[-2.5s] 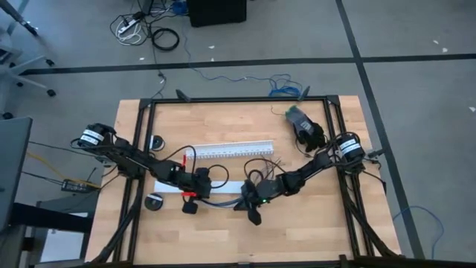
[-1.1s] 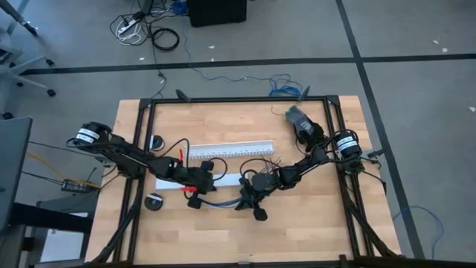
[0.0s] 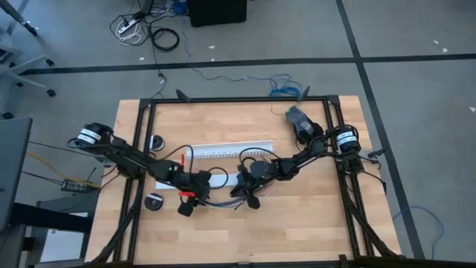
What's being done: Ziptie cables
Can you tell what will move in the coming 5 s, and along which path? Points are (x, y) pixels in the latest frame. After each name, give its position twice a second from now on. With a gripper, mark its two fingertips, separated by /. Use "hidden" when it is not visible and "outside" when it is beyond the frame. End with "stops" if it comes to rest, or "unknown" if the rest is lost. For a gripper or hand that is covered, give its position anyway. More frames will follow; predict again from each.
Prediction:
multicolored cable bundle: (240, 195) (240, 194) (241, 187) (239, 183) (237, 178) stops
flat white duct cover: (199, 182) (201, 182) (206, 170) (201, 164) (197, 158) (192, 151) stops
white slotted cable duct: (230, 150) (230, 150) (230, 150) (229, 145) (228, 141) (228, 136) stops
robot's left gripper: (209, 199)/(206, 205) (208, 198)/(207, 200) (208, 176)/(208, 177) (200, 164)/(200, 164) (201, 161)/(202, 162) (203, 159)/(203, 166) (220, 184)/(217, 192) (226, 188)/(226, 195) (227, 185)/(228, 192) (229, 190)/(230, 196) (225, 191)/(226, 191)
robot's right gripper: (230, 196)/(229, 194) (232, 180)/(232, 178) (243, 182)/(243, 179) (247, 186)/(247, 183) (248, 189)/(248, 187) (249, 190)/(249, 187) (249, 190)/(249, 187) (250, 191)/(250, 188) (254, 192)/(253, 189) stops

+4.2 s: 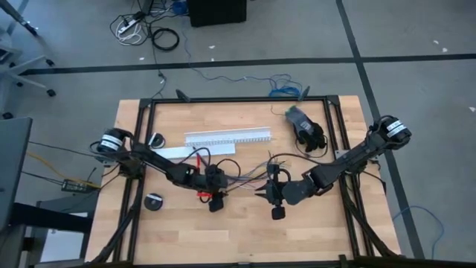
black zip tie: (255, 179) (254, 180) (252, 181) (251, 183) (249, 185) (248, 187) (247, 188) stops
robot's left gripper: (227, 188)/(228, 195) (227, 190)/(227, 194) (227, 191)/(227, 191) (227, 192)/(227, 192) (218, 193)/(218, 194) (222, 182)/(221, 188) (223, 182)/(222, 188) (223, 185)/(222, 190) stops

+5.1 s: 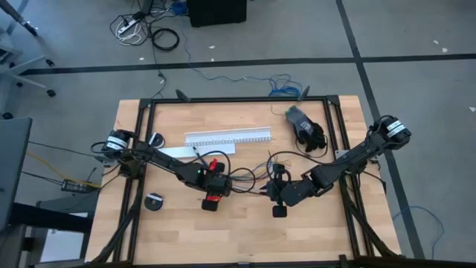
robot's right gripper: (259, 192)/(259, 190) (259, 192)/(259, 190) (259, 192)/(259, 190) (259, 192)/(259, 190) (259, 192)/(259, 190) (264, 189)/(265, 187) (267, 191)/(267, 188) (272, 192)/(272, 189) (276, 196)/(276, 187) (279, 194)/(279, 191) (279, 193)/(279, 193)

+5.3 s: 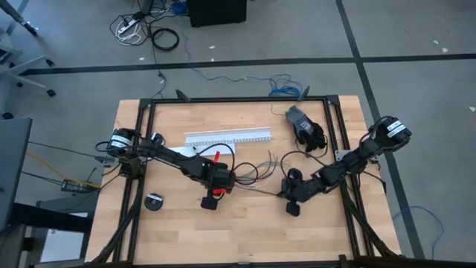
robot's left gripper: (221, 192)/(221, 192) (220, 187)/(220, 187) (224, 188)/(223, 189) (223, 189)/(222, 193) (224, 190)/(222, 194) (223, 191)/(222, 193) (225, 190)/(225, 190) (219, 182)/(219, 182) (213, 182)/(213, 182) (214, 177)/(214, 177) (216, 176)/(216, 176)
robot's right gripper: (277, 197)/(277, 197) (280, 204)/(280, 204) (280, 204)/(280, 204) (280, 204)/(280, 204) (280, 204)/(280, 204) (280, 203)/(280, 203) (278, 202)/(278, 201) (266, 197)/(265, 193) (264, 193)/(264, 189) (262, 187)/(262, 187) (244, 190)/(244, 190)

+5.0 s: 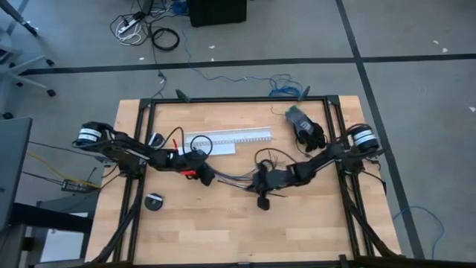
robot's right gripper: (244, 190)/(244, 190) (227, 187)/(227, 187) (228, 192)/(228, 192) (230, 178)/(230, 178) (223, 183)/(223, 183) (223, 189)/(223, 186) stops

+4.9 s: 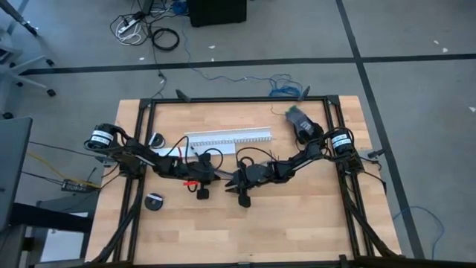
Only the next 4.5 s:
black zip tie: (251, 182) (251, 182) (251, 181) (252, 180) (254, 183) (256, 188) (259, 193) stops
robot's left gripper: (220, 179)/(220, 179) (221, 177)/(221, 177) (221, 174)/(221, 174) (221, 174)/(221, 174) (221, 174)/(221, 174) (224, 168)/(224, 168) (221, 167)/(221, 167) (221, 168)/(221, 168) (220, 165)/(220, 165) (213, 161)/(213, 161)
robot's right gripper: (224, 191)/(224, 186) (224, 190)/(224, 186) (226, 183)/(226, 179) (230, 178)/(230, 174) (231, 178)/(232, 174) (233, 181)/(233, 181) (238, 180)/(238, 180) (240, 186)/(240, 185) (232, 194)/(232, 186) (228, 190)/(228, 184)

